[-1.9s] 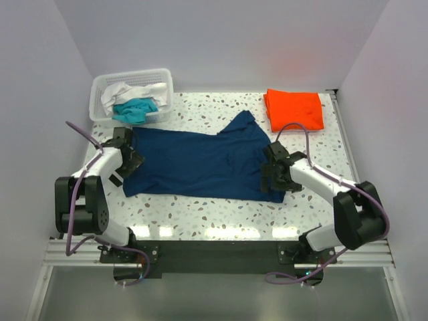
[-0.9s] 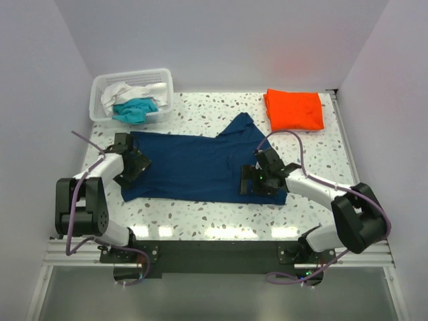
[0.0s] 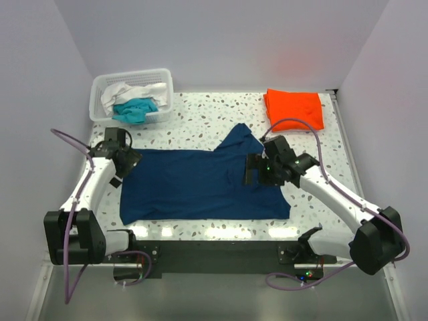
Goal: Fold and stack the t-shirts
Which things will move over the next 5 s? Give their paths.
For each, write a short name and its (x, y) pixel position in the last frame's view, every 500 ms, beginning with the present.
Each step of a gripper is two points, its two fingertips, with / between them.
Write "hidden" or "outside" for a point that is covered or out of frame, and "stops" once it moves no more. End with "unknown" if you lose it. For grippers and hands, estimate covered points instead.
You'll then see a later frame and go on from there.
robot's left gripper: (121, 181)/(136, 163) (121, 161)/(132, 149) (122, 152)/(128, 145) (126, 152)/(127, 151) (129, 151)/(129, 151) (128, 148)/(128, 148) (128, 148)/(128, 148) (128, 148)/(128, 148) (128, 148)/(128, 148) (128, 153)/(128, 153) (124, 158)/(124, 158)
robot's right gripper: (243, 183)/(265, 184) (241, 172)/(263, 172) (242, 173)/(264, 173) (243, 173)/(265, 172) (241, 149)/(263, 151) (235, 136)/(248, 138) (233, 135)/(239, 136) (235, 136)/(239, 136) (236, 140)/(237, 140) (245, 147)/(245, 147) (250, 157)/(250, 157)

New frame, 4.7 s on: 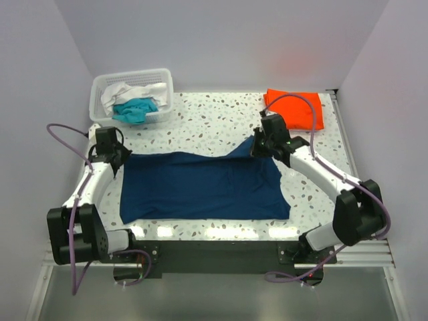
navy blue t-shirt: (205, 185) (205, 191) (206, 195) (207, 194) (207, 194) (207, 194) (207, 194) (207, 194) stops
robot's left gripper: (126, 154)/(126, 154) (123, 168)/(123, 168) (119, 191)/(119, 191) (109, 204)/(117, 182) (125, 185)/(138, 165) (133, 189)/(148, 173) (130, 190)/(145, 174) (128, 191)/(144, 174) (127, 192)/(142, 175) (126, 192)/(142, 176) (124, 194)/(139, 177)
robot's right gripper: (249, 152)/(249, 152) (251, 169)/(251, 169) (248, 199)/(253, 198) (243, 196)/(262, 192) (252, 176)/(274, 178) (254, 178)/(262, 179) (262, 181)/(262, 181) (267, 190)/(268, 190) (261, 191)/(281, 197) (242, 168)/(263, 172) (253, 167)/(274, 172)

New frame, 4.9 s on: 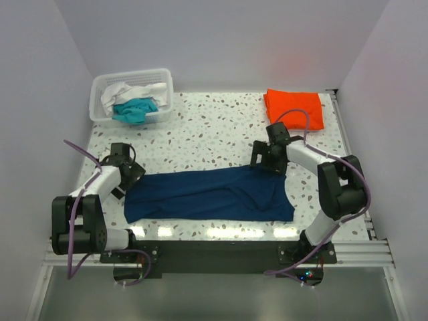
robot's left gripper: (124, 193)/(139, 177) (120, 176)/(136, 158) (121, 183)/(138, 165) (121, 184)/(138, 167) (121, 184)/(138, 167) (121, 185)/(139, 169) (121, 186)/(139, 169) (121, 186)/(139, 169) (122, 186)/(139, 170) (129, 189)/(146, 173) (130, 189)/(147, 173)
robot's right gripper: (251, 168)/(271, 173) (235, 172)/(256, 165) (242, 208)/(253, 201) (247, 209)/(253, 205) (252, 206)/(253, 206) (244, 204)/(244, 204) (237, 207)/(237, 207) (226, 205)/(227, 205) (217, 200)/(238, 192) (257, 203)/(267, 203) (259, 205)/(264, 205)

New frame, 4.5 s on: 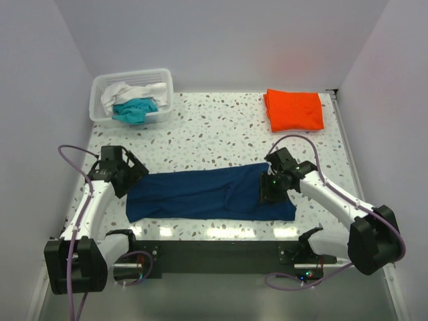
navy blue t-shirt: (211, 195) (211, 195) (211, 195) (212, 194) (212, 194) (211, 192) (210, 186) (208, 169) stops
robot's left gripper: (129, 189)/(147, 173) (130, 189)/(147, 173) (130, 189)/(147, 173) (130, 189)/(147, 174) (130, 189)/(147, 173) (141, 191)/(159, 177) (144, 195)/(162, 183) (159, 199)/(180, 190) (184, 215)/(205, 211) (202, 220)/(222, 219) (206, 218)/(227, 217)
robot's right gripper: (258, 203)/(267, 203) (259, 205)/(264, 205) (261, 205)/(261, 205) (266, 215)/(266, 215) (255, 202)/(277, 205) (246, 197)/(268, 202) (244, 176)/(265, 180) (238, 142)/(257, 140) (223, 124)/(240, 122) (209, 117)/(224, 115) (208, 118)/(223, 115)

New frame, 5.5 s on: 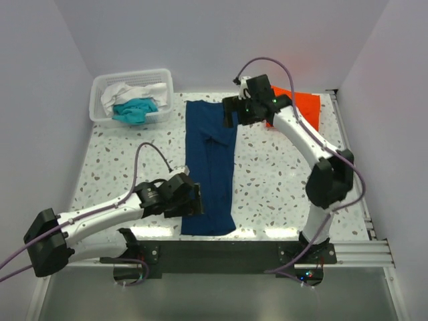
navy blue t-shirt: (210, 167) (210, 167) (210, 167) (210, 167) (212, 170) (213, 173) (213, 169) (213, 157) (213, 151) stops
robot's left gripper: (182, 214)/(204, 211) (179, 231)/(189, 230) (188, 230)/(188, 230) (188, 231)/(188, 231) (188, 233)/(189, 233) (188, 239)/(188, 239) (191, 229)/(191, 229) (195, 189)/(195, 189) (193, 166)/(193, 166) (193, 157)/(193, 157) (193, 156)/(194, 156)
robot's right gripper: (223, 126)/(243, 121) (233, 204)/(253, 196) (232, 227)/(245, 222) (228, 231)/(233, 229) (238, 243)/(238, 243) (238, 245)/(238, 245) (235, 226)/(236, 226) (234, 193)/(235, 193) (232, 171)/(232, 171) (232, 162)/(233, 162) (233, 160)/(234, 160)

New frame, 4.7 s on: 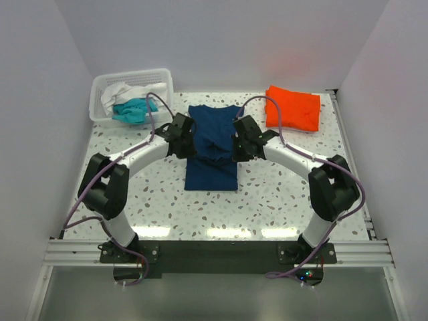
navy blue t-shirt: (213, 148) (213, 148) (213, 148) (213, 148) (213, 146) (213, 145) (213, 145) (212, 147) (212, 149) (211, 150) (213, 160)
robot's left gripper: (194, 155)/(194, 155) (187, 157)/(200, 154) (178, 151)/(199, 146) (167, 185)/(187, 179) (168, 194)/(188, 187) (174, 189)/(188, 185) (183, 185)/(188, 183) (186, 186)/(186, 186) (185, 188)/(185, 188) (185, 188)/(185, 188) (182, 196)/(182, 196)
robot's right gripper: (233, 160)/(234, 160) (230, 157)/(235, 157) (220, 156)/(240, 156) (201, 163)/(217, 161) (191, 149)/(208, 147) (209, 156)/(227, 153) (231, 169)/(251, 167) (229, 177)/(249, 178) (228, 182)/(241, 186) (229, 188)/(232, 189) (229, 198)/(229, 198)

